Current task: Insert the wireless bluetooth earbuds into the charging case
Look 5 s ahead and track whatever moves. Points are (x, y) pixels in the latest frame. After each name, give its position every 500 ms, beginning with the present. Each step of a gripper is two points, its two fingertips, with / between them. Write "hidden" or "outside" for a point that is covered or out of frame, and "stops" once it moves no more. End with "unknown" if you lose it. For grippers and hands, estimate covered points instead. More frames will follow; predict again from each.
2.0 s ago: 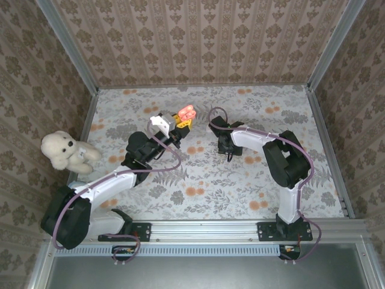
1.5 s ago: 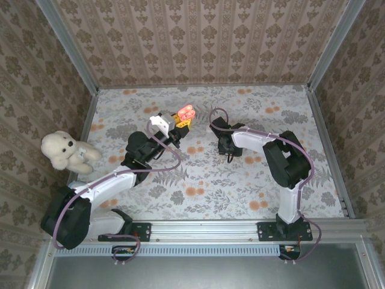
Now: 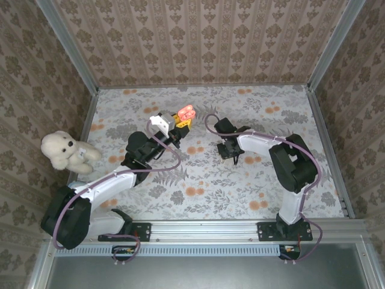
pink charging case: (186, 113) (192, 113) (198, 114) (203, 114) (205, 114) stops
robot's left gripper: (186, 116)/(189, 119) (187, 117)/(190, 120) (196, 118)/(199, 122) (204, 118)/(206, 121) (206, 117)/(208, 121) (207, 117)/(209, 121) (206, 118)/(209, 121) stops
robot's right gripper: (225, 154)/(230, 153) (228, 124)/(234, 124) (227, 98)/(233, 97) (213, 102)/(218, 100) (209, 108)/(214, 105) (209, 108)/(214, 105) (210, 108)/(215, 106) (209, 112)/(213, 109) (209, 114)/(213, 111) stops

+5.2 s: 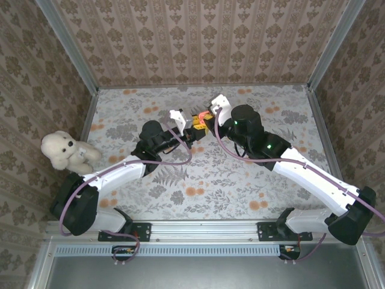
pink charging case: (206, 116) (206, 116) (206, 116) (207, 116) (207, 116) (208, 118) (209, 123) (205, 127) (205, 146) (204, 154) (204, 155)
robot's left gripper: (207, 121)/(209, 124) (207, 120)/(209, 124) (207, 120)/(209, 123) (207, 119)/(209, 123) (207, 119)/(209, 122) (208, 121)/(210, 125) (209, 122)/(211, 125) (202, 126)/(204, 129) (204, 152)/(206, 152) (195, 151)/(206, 150) (151, 132)/(170, 131)
robot's right gripper: (205, 116)/(213, 110) (205, 116)/(213, 110) (204, 118)/(215, 109) (209, 118)/(220, 109) (207, 93)/(218, 89) (203, 103)/(211, 101) (222, 118)/(232, 116) (240, 132)/(251, 135) (240, 134)/(250, 137) (238, 132)/(252, 137) (256, 122)/(278, 130)

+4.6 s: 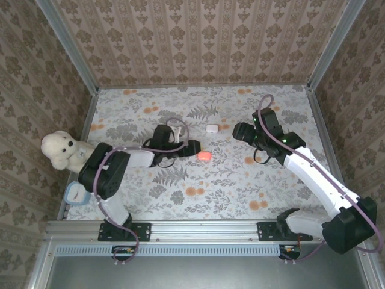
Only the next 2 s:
robot's left gripper: (187, 150)/(201, 148) (141, 126)/(162, 127) (121, 133)/(143, 134) (118, 140)/(139, 141) (116, 136)/(136, 136)
robot's right gripper: (238, 131)/(255, 137) (261, 123)/(284, 130) (267, 136)/(288, 140) (260, 135)/(282, 136) (259, 133)/(279, 133)

